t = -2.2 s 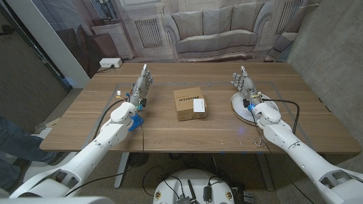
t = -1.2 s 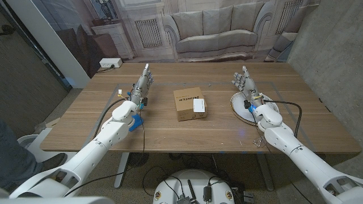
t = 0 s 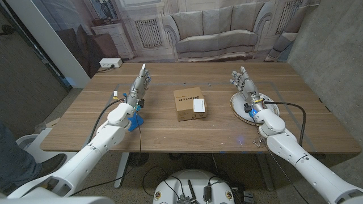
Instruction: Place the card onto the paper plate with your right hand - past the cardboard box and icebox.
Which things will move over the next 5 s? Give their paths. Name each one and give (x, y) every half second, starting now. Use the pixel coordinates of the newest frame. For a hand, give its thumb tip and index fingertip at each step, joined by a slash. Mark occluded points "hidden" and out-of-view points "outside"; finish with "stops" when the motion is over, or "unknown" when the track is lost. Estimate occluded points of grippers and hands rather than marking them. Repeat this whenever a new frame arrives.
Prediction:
right hand: (242, 67)/(233, 72) (243, 69)/(234, 73) (244, 71)/(235, 74) (245, 72)/(236, 75) (246, 73)/(236, 75) (246, 77)/(237, 77) (245, 80)/(236, 79) (244, 83)/(236, 81) (242, 86)/(235, 84) (241, 90)/(235, 86) (239, 93)/(235, 88)

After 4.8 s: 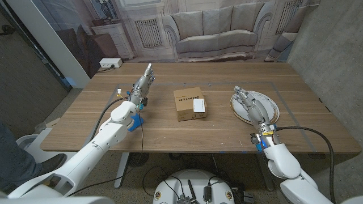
right hand: (239, 92)/(235, 87) (237, 95)/(235, 89) (234, 97)/(233, 90) (232, 101)/(232, 91) (230, 108)/(231, 93) (226, 111)/(230, 95) (223, 114)/(227, 96) (220, 116)/(225, 98) (217, 118)/(221, 100) (214, 120)/(217, 103) (212, 122)/(214, 106)

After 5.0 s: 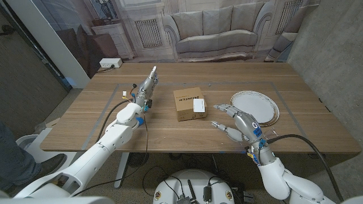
right hand: (212, 122)/(214, 106) (211, 123)/(211, 106) (211, 123)/(208, 107) (211, 122)/(206, 108) (209, 122)/(204, 109) (208, 121)/(203, 109) (206, 120)/(201, 109) (204, 119)/(199, 109) stops

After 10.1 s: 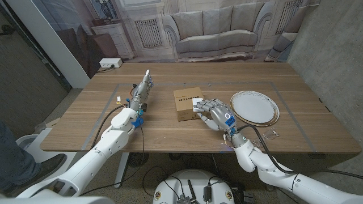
right hand: (198, 113)/(193, 107) (199, 113)/(194, 107) (199, 113)/(195, 107) (200, 112)/(195, 107) (201, 110)/(196, 107) (200, 109)/(196, 106) (201, 109)/(196, 106) (201, 107)/(197, 105) (201, 106)/(197, 103) (201, 104)/(197, 102) (202, 101)/(198, 99)

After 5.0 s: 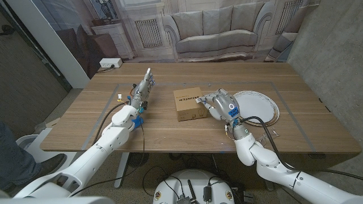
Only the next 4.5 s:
white card: (201, 100) (201, 97) (201, 95) (201, 94) (201, 94) (201, 94) (201, 93) (202, 91) (205, 89) (211, 86)
right hand: (202, 101)/(198, 99) (202, 99)/(198, 97) (203, 96)/(199, 94) (203, 95)/(200, 92) (203, 94)/(200, 92) (203, 94)/(200, 92) (204, 94)/(200, 91) (204, 92)/(201, 90) (207, 90)/(204, 88) (213, 87)/(210, 85)

